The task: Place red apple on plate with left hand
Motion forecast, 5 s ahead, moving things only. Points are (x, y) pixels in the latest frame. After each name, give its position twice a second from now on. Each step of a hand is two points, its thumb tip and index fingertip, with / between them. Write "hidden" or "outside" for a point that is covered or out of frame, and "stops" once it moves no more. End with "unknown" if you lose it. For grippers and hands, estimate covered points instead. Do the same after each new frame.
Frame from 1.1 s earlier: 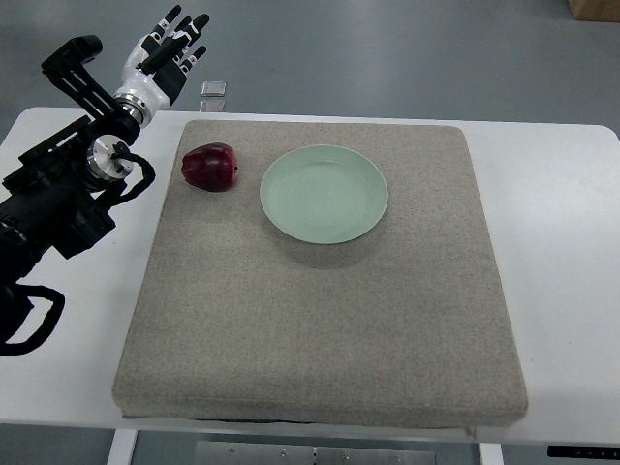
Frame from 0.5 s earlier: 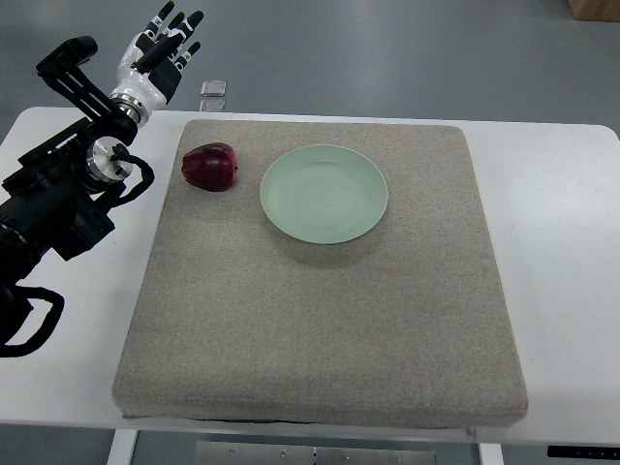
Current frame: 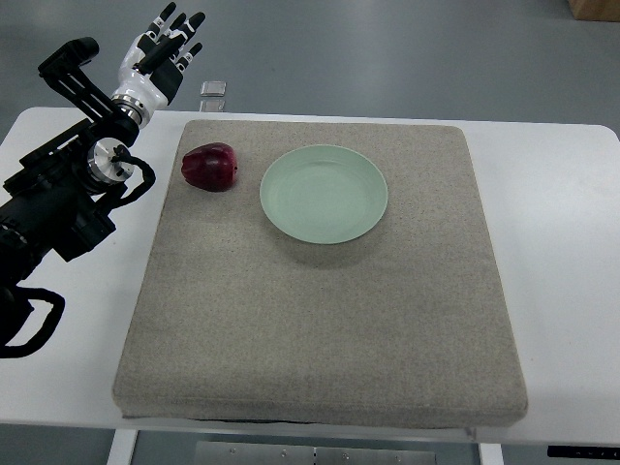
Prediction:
red apple: (210, 167) (210, 167) (210, 167) (210, 167) (210, 167) (210, 167) (210, 167) (210, 167) (209, 167) (222, 166) (259, 166)
black and white robot hand: (201, 15)/(173, 5) (206, 11)/(176, 2) (211, 6)/(179, 0) (226, 35)/(200, 9) (233, 113)/(231, 50) (228, 165)/(247, 101) (227, 186)/(256, 125) (214, 199)/(247, 142) (212, 196)/(242, 145) (222, 191)/(249, 149) (258, 191)/(285, 148)

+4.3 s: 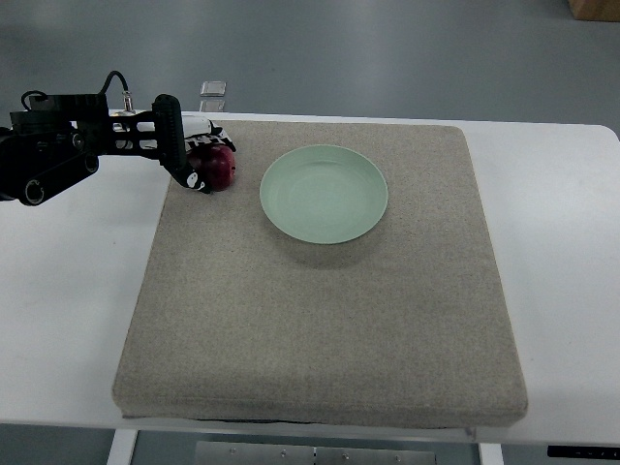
red apple: (208, 167) (245, 166) (281, 165) (317, 165) (322, 177) stops
black and white robot hand: (208, 191)/(234, 149) (244, 191)/(271, 148) (280, 191)/(308, 147) (315, 192)/(344, 147) (319, 203)/(348, 159) (317, 206)/(352, 149) (289, 177)/(315, 113) (256, 135)/(265, 73) (223, 68)/(201, 37) (208, 28)/(173, 17) (219, 36)/(195, 23)

